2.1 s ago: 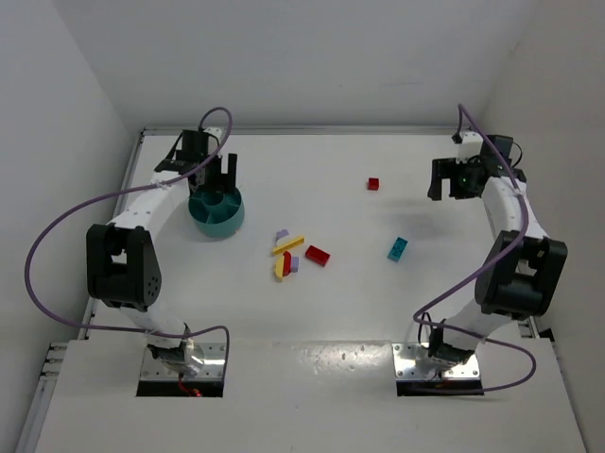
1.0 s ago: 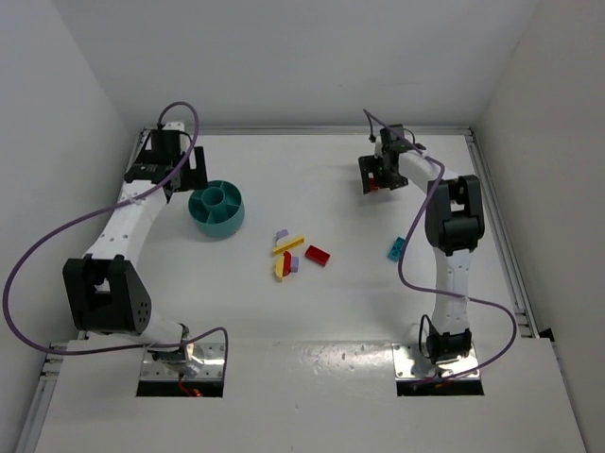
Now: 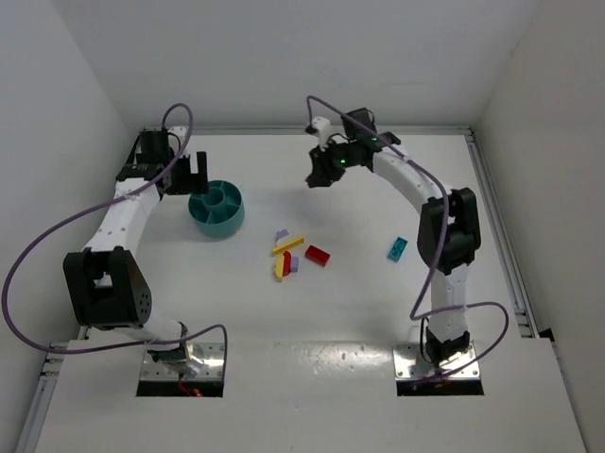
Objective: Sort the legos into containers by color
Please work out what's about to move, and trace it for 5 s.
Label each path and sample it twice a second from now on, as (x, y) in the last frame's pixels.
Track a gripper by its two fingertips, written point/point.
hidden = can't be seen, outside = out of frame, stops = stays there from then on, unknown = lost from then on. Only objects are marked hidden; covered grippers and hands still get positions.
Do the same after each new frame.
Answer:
small red square brick: hidden (254, 188) (229, 195) hidden (233, 199) hidden (233, 199) (233, 199) (233, 199) (233, 199) hidden
blue rectangular brick: (397, 249) (397, 249) hidden hidden (397, 249) (397, 249) (396, 246) (377, 232) (298, 213) (241, 199) (223, 197)
robot's left gripper: (175, 188)/(207, 188) (179, 190)/(208, 189) (165, 197)/(196, 194) (162, 199)/(192, 195) (176, 189)/(206, 188) (206, 186)/(237, 191) (201, 184)/(232, 189) (193, 188)/(225, 191) (176, 190)/(206, 185) (173, 191)/(202, 183) (168, 192)/(196, 183)
robot's right gripper: (309, 184)/(314, 179) (255, 195)/(255, 186) (231, 201)/(231, 193) (226, 200)/(230, 183) (273, 172)/(283, 164) (379, 242)/(398, 244) (385, 252)/(405, 259) (377, 219)/(381, 220) (267, 210)/(269, 204) (240, 209)/(241, 202) (221, 203)/(222, 195)

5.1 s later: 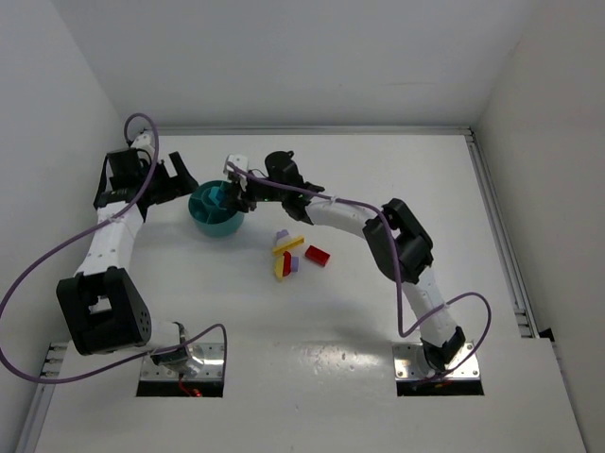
blue rectangular brick: (218, 196) (218, 200) (224, 212) (225, 218) stops
red rectangular brick: (318, 255) (318, 255) (318, 255) (318, 255) (318, 255) (320, 255) (315, 242) (275, 190) (240, 165) (230, 179) (230, 192)
robot's left gripper: (167, 192)/(196, 183) (166, 193)/(195, 184) (167, 194)/(196, 185) (181, 188)/(210, 184) (183, 190)/(213, 187) (182, 193)/(212, 189) (177, 196)/(208, 194) (177, 199)/(209, 198) stops
robot's right gripper: (220, 202)/(222, 194) (220, 205)/(221, 198) (225, 201)/(232, 185) (322, 230)/(327, 213) (322, 263)/(328, 241) (308, 259)/(312, 243) (317, 258)/(319, 250) (262, 176)/(268, 171) (235, 149)/(240, 149) (217, 167)/(221, 166) (218, 176)/(228, 174)

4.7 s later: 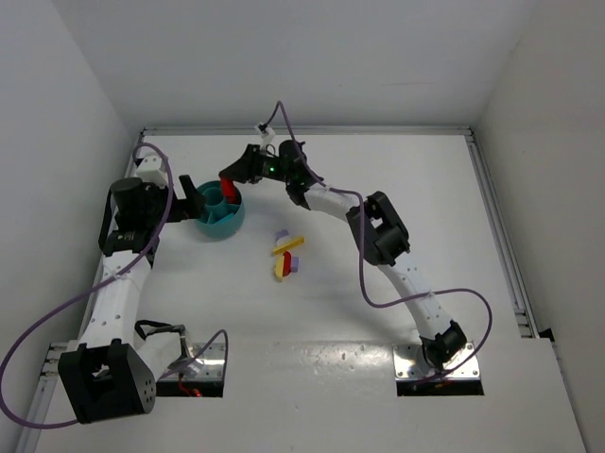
long yellow plate: (288, 245) (288, 245) (288, 245) (288, 245) (288, 245) (288, 245) (288, 245) (299, 232) (321, 209) (333, 205) (345, 203)
white brick: (285, 241) (285, 241) (285, 241) (285, 241) (285, 241) (285, 241) (284, 241) (293, 230) (316, 209) (328, 206) (340, 205)
robot's left gripper: (172, 199)/(204, 197) (182, 199)/(213, 201) (263, 219)/(283, 240) (266, 186)/(256, 214) (290, 220)/(271, 241) (291, 230)/(272, 247) (284, 240)/(276, 247) (292, 224)/(287, 233) (313, 201)/(313, 213) (318, 201)/(319, 212) (310, 212)/(311, 223)
robot's right gripper: (220, 174)/(225, 173) (237, 186)/(247, 185) (324, 194)/(338, 184) (345, 209)/(359, 201) (362, 201)/(378, 196) (366, 201)/(382, 197) (365, 204)/(380, 200) (353, 208)/(364, 208) (330, 199)/(337, 202) (323, 204)/(324, 205) (340, 201)/(343, 202)

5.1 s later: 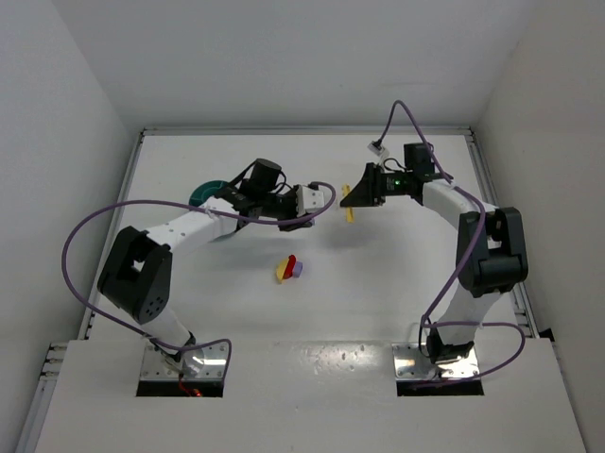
long yellow plate: (348, 203) (350, 208) (346, 204) (346, 204) (345, 203) (336, 200) (324, 202) (313, 209) (311, 210) stops
white brick: (342, 205) (344, 209) (340, 205) (340, 205) (339, 205) (331, 202) (319, 203) (308, 212) (306, 213) stops
robot's left gripper: (311, 213)/(311, 224) (258, 180)/(266, 188) (199, 187)/(209, 190) (198, 181)/(209, 179) (196, 187)/(206, 184) (196, 186)/(218, 180) (265, 185)/(275, 195) (298, 206)/(301, 213) (302, 205)/(304, 212) stops
robot's right gripper: (341, 203)/(344, 204) (343, 209)/(346, 209) (339, 204)/(343, 204) (339, 204)/(342, 204) (338, 204)/(342, 204) (337, 203)/(340, 203) (317, 202)/(316, 203) (307, 210)/(305, 209) stops

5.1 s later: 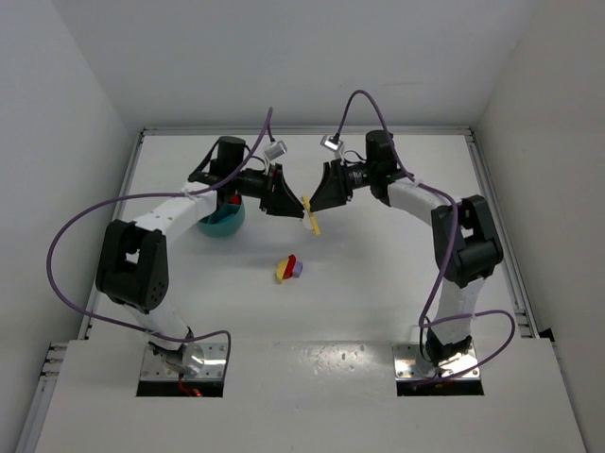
long yellow plate: (311, 215) (311, 217) (312, 218) (317, 215) (324, 207) (319, 199) (313, 201) (304, 193) (272, 176) (230, 171) (212, 180)
white brick: (306, 219) (305, 221) (305, 223) (283, 225) (217, 223) (203, 231) (198, 216) stops
robot's left gripper: (304, 209)/(304, 214) (305, 211)/(305, 215) (305, 213)/(305, 217) (285, 215)/(286, 220) (202, 212)/(210, 218) (195, 222)/(203, 228) (187, 202)/(194, 209) (191, 202)/(198, 209) (190, 200)/(208, 217) (167, 172)/(196, 183) (163, 185)/(191, 187)
robot's right gripper: (310, 209)/(306, 207) (309, 207)/(305, 205) (305, 206)/(304, 205) (315, 201)/(314, 200) (319, 194)/(319, 192) (313, 188)/(314, 186) (308, 190)/(309, 187) (303, 189)/(304, 186) (266, 157)/(269, 153) (224, 163)/(227, 158) (208, 170)/(211, 164)

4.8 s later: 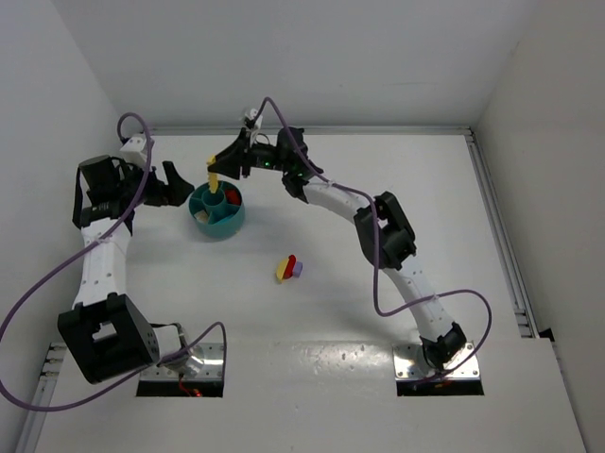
long yellow plate: (213, 175) (211, 191) hidden hidden (211, 198) stops
yellow, red and purple brick stack: (288, 268) (288, 268) (288, 268) (288, 268) (288, 268) (289, 266) (299, 266) (305, 266) stops
robot's left gripper: (164, 183)/(192, 186) (162, 185)/(191, 187) (187, 190)/(212, 201) (271, 246)/(281, 271) (271, 260)/(287, 284) (273, 263)/(285, 277) (286, 264)/(287, 266) (287, 245)/(301, 268) (294, 246)/(290, 273) (302, 252)/(296, 276) (304, 259)/(300, 275)
robot's right gripper: (210, 166)/(212, 160) (210, 180)/(213, 174) (228, 187)/(234, 178) (334, 181)/(343, 178) (350, 212)/(360, 209) (352, 213)/(361, 210) (348, 219)/(355, 219) (344, 223)/(349, 222) stops

